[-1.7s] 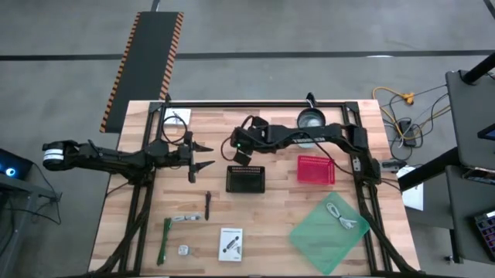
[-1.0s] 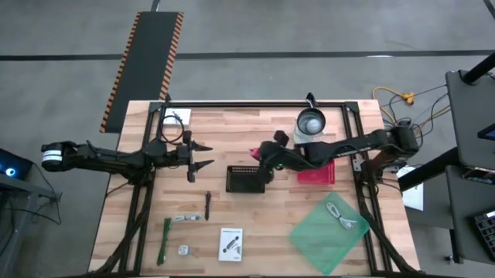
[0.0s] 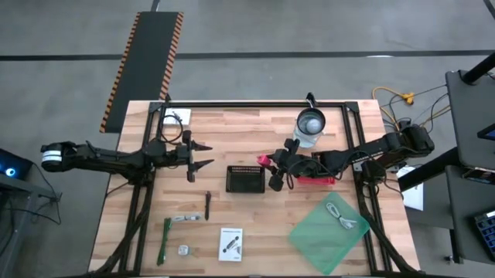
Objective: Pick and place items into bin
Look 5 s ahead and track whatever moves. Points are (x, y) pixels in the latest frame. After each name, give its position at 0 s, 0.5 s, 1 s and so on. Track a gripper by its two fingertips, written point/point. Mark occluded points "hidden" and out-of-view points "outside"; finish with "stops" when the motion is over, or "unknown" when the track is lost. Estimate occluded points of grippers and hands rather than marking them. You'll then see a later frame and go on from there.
small pink bottle: (263, 161) (274, 160) (285, 159) (294, 161) hidden hidden hidden hidden hidden hidden hidden
robot's right gripper: (263, 164)/(265, 158) (275, 164)/(278, 158) (284, 162)/(287, 157) (292, 162)/(296, 158) (301, 162)/(306, 159) (308, 166)/(313, 164) (315, 168)/(321, 166) (320, 171)/(326, 170) (319, 170)/(325, 169) (318, 170)/(326, 168) (304, 174)/(311, 170)

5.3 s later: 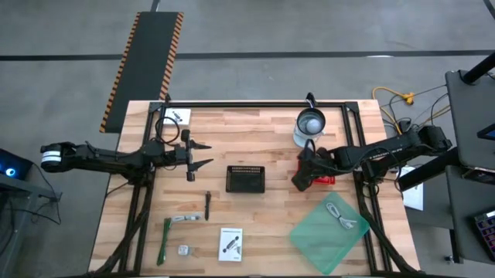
robot's left gripper: (212, 148)/(213, 158) (212, 147)/(213, 158) (212, 147)/(213, 158) (211, 145)/(212, 155) (213, 145)/(214, 155) (222, 159)/(220, 169) (231, 188)/(226, 198) (227, 189)/(227, 198) (217, 200)/(222, 207) (201, 234)/(208, 242) (186, 256)/(193, 265)
robot's right gripper: (296, 173)/(301, 167) (281, 169)/(284, 162) (273, 171)/(274, 164) stops

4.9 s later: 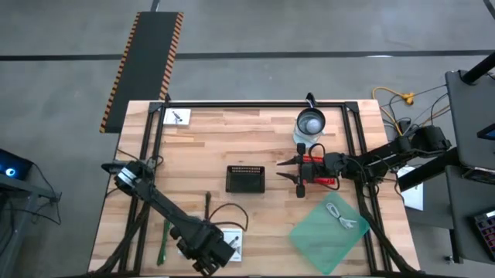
robot's left gripper: (186, 257)/(193, 266) (192, 257)/(199, 267) (192, 249)/(198, 265) (188, 247)/(191, 262) (184, 244)/(185, 260) (182, 242)/(183, 257) (185, 240)/(186, 255) (186, 245)/(186, 252) (190, 248)/(191, 255) (210, 243)/(211, 250) (220, 234)/(222, 242)

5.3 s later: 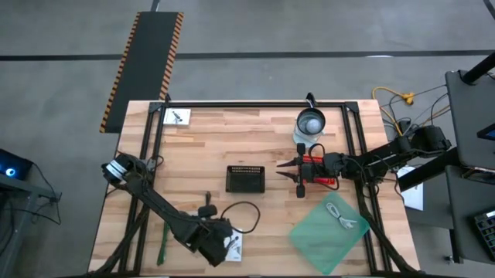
small blue bottle with white cap: hidden hidden (244, 238) (251, 233) (256, 226) (258, 226) (258, 226) (259, 226) (260, 222) (262, 212) (267, 209)
robot's left gripper: (223, 231)/(224, 239) (231, 226)/(232, 234) (246, 230)/(247, 238) (257, 227)/(257, 236) (264, 221)/(265, 229) (265, 220)/(266, 229) (266, 221)/(267, 229) (267, 222)/(267, 230) (266, 216)/(266, 236) (242, 202)/(242, 223) (227, 181)/(231, 200)
robot's right gripper: (275, 171)/(275, 167) (277, 191)/(276, 187) (283, 222)/(281, 217) (265, 229)/(263, 223) (263, 229)/(261, 225) (262, 229)/(261, 224) (262, 229)/(261, 225) (262, 229)/(262, 226) (262, 227)/(262, 224) (263, 215)/(263, 211) (269, 214)/(269, 208)

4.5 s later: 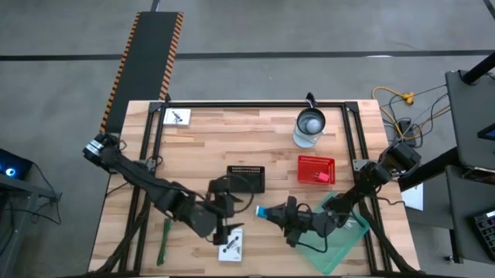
small blue bottle with white cap: (262, 212) (267, 209) (274, 201) (281, 191) (286, 182) (290, 175) (293, 168) (299, 164) (307, 166) (313, 169) (316, 171)
robot's left gripper: (242, 202)/(242, 223) (227, 181)/(231, 200) (213, 172)/(218, 188) (210, 162)/(211, 179) (212, 155)/(213, 172) (215, 153)/(216, 170) stops
robot's right gripper: (263, 215)/(263, 211) (269, 214)/(269, 208) (282, 205)/(282, 199) (286, 194)/(286, 188) (286, 188)/(287, 181) (292, 179)/(294, 171) (295, 171)/(297, 163) (299, 167)/(302, 160) (307, 171)/(309, 164) (313, 172)/(315, 166) (316, 174)/(319, 168)

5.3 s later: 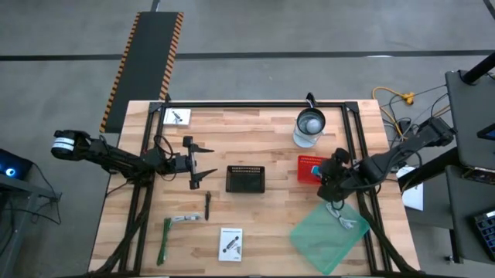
robot's right gripper: (317, 175)/(320, 169) (318, 173)/(322, 168) (312, 172)/(316, 168) (310, 170)/(314, 166) (309, 171)/(313, 167) (309, 174)/(313, 170) (308, 174)/(314, 170) (304, 177)/(310, 170) (291, 199)/(291, 190) (292, 200)/(290, 193) (286, 180)/(285, 175)

